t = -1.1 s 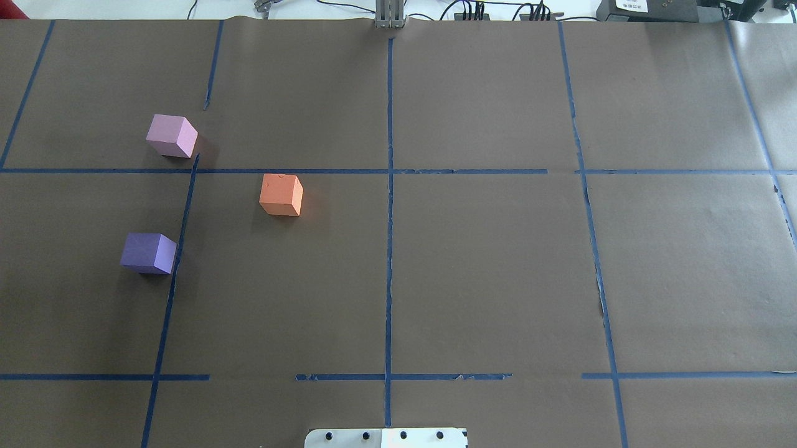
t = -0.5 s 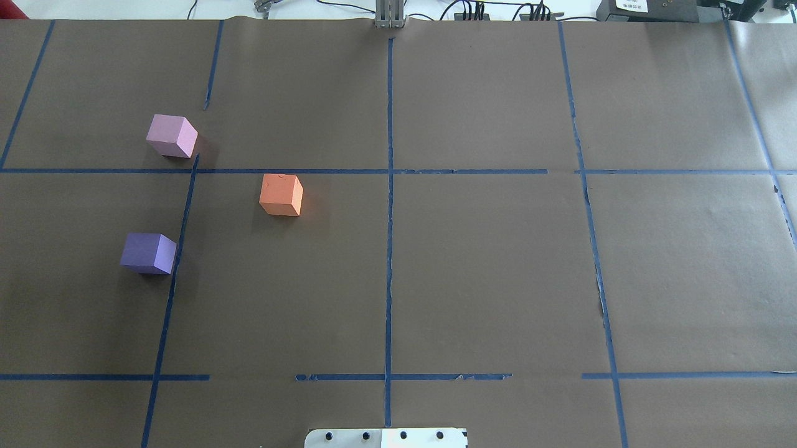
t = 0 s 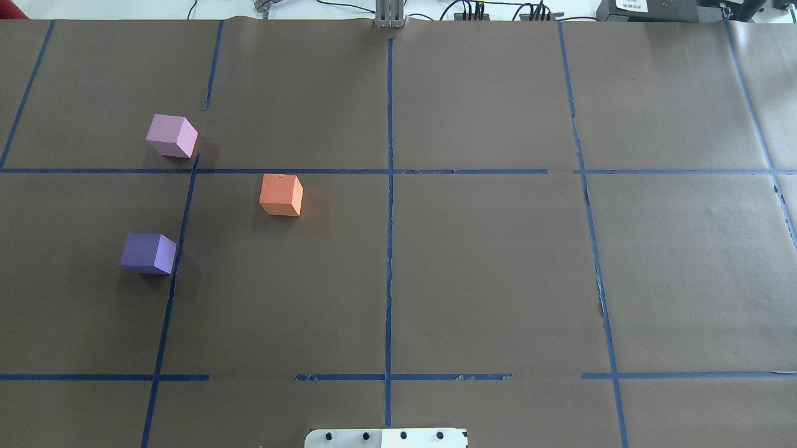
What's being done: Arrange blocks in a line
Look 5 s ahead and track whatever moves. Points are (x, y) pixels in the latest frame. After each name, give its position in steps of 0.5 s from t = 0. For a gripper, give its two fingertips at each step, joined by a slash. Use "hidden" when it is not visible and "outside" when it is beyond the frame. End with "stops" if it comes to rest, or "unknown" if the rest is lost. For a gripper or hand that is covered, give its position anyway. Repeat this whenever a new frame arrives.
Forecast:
orange block: (281, 195) (281, 195) (281, 195) (281, 195) (281, 195) (281, 195) (242, 188) (173, 176) (157, 184) stops
robot's left gripper: outside (19, 90)/(67, 99) (203, 141)/(248, 146) (242, 167)/(287, 170) (252, 186)/(295, 187) (257, 199)/(297, 199) (245, 192)/(273, 191) (155, 178)/(183, 180) (141, 186)/(169, 187) (133, 186)/(174, 188) (101, 162)/(147, 165)

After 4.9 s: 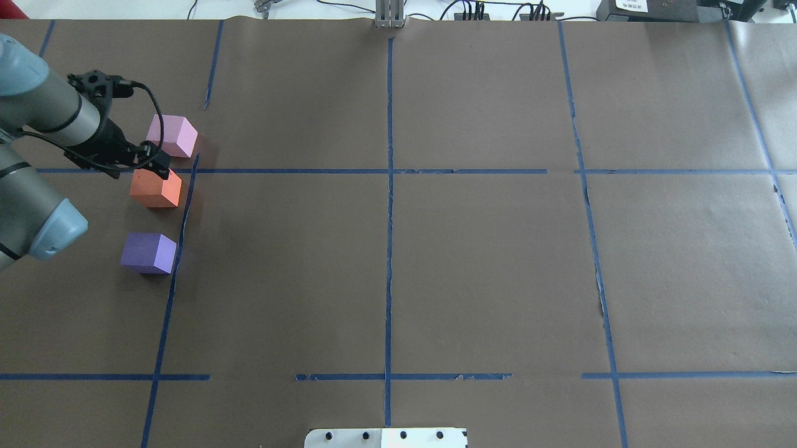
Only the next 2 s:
robot's left gripper: (118, 174)/(164, 176) outside/(41, 136) outside outside outside

